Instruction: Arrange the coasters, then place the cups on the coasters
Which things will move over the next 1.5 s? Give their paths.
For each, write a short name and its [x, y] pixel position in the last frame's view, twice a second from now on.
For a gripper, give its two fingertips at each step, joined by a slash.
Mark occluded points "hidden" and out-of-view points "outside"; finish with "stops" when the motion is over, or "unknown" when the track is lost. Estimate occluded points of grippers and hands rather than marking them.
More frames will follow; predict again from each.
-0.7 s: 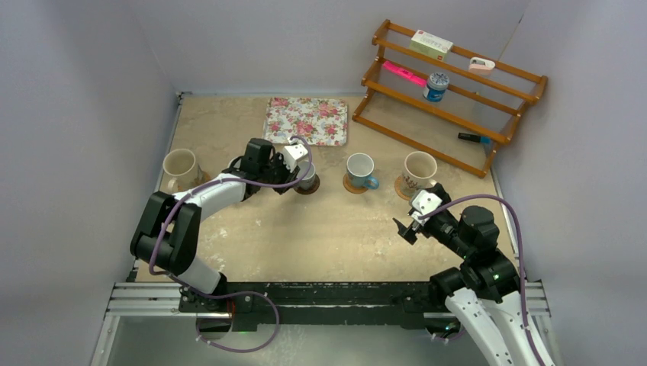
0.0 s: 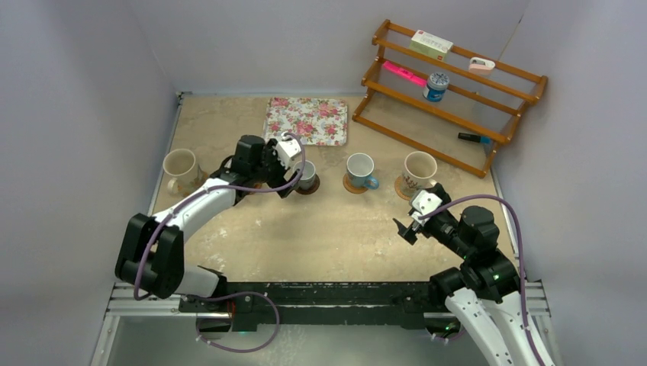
robot's left gripper: [283, 164]/[299, 185] [266, 150]/[286, 174] [223, 154]/[254, 179] [213, 176]/[246, 200]
robot's right gripper: [394, 217]/[415, 189] [394, 218]/[416, 190] [407, 207]/[436, 183] [416, 206]/[451, 185]

